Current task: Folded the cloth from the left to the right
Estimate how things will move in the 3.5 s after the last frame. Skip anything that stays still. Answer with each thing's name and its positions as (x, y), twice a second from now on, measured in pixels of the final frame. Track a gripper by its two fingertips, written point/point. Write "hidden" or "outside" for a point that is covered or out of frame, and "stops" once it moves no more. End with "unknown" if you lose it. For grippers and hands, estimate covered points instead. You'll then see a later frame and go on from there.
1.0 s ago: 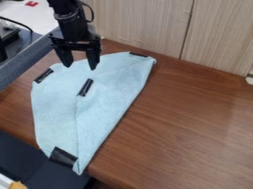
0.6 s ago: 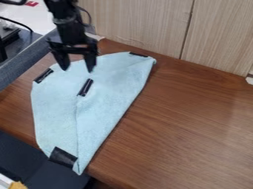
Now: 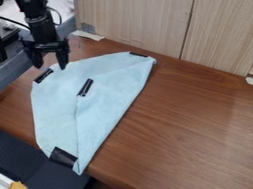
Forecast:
light blue cloth: (85, 101) (85, 101) (84, 100) (84, 100) (88, 101) (97, 104) (98, 106) (98, 106)
black robot gripper: (39, 68)/(63, 69) (28, 76)/(51, 76) (33, 80)/(46, 80) (42, 82)/(45, 81) (61, 77)/(65, 76) (96, 76)/(100, 74) (112, 94)/(117, 92) (105, 92)/(116, 95)

